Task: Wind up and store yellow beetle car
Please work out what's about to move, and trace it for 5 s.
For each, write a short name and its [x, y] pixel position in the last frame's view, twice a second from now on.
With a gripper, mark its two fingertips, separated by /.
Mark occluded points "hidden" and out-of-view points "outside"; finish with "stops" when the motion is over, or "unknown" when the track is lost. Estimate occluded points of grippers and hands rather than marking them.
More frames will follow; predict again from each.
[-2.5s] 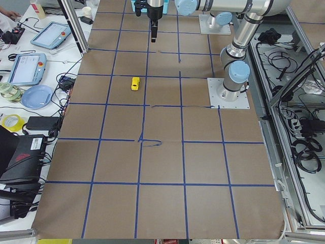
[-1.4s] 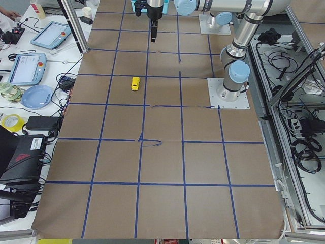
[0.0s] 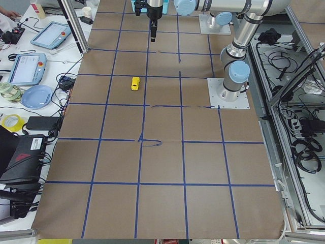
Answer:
robot's left gripper: [153, 42]/[153, 32] [152, 42]/[153, 32] [145, 46]/[151, 37] [136, 56]/[147, 50] [127, 66]/[140, 64] [128, 73]/[140, 73] [129, 78]/[141, 78] [129, 82]/[141, 82] [131, 83]/[142, 83] stops

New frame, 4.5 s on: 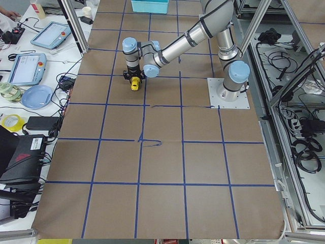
yellow beetle toy car: [135, 83] [135, 84] [135, 85] [135, 88] [135, 95] [135, 100] hidden hidden hidden hidden hidden
robot's left gripper: [131, 83]/[141, 82] [132, 83]/[141, 83] [133, 84]/[139, 83] [133, 88]/[139, 87] [133, 94]/[139, 94] [133, 100]/[139, 100] [129, 99]/[141, 99] [128, 93]/[140, 93] [130, 73]/[141, 71] [135, 59]/[145, 54] [140, 53]/[147, 45]

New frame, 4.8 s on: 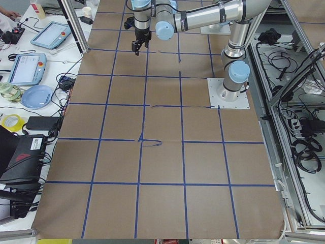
robot's left gripper: [138, 56]/[146, 48] [144, 51]/[149, 42] [149, 44]/[151, 35] [149, 43]/[151, 33] stops
robot's right gripper: outside outside outside [147, 6]/outside [150, 14]/[147, 8] [151, 15]/[144, 10] [149, 15]/[140, 11] [149, 16]/[140, 13] [149, 19]/[141, 17] [147, 18]/[142, 17] [142, 13]/[137, 11]

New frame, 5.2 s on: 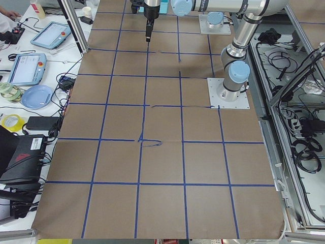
robot's right gripper: [139, 11]/[134, 9] [138, 4]/[133, 3] outside outside [155, 0]/outside [156, 3]/[151, 3] [156, 4]/[152, 4] [158, 1]/[149, 1] outside outside outside

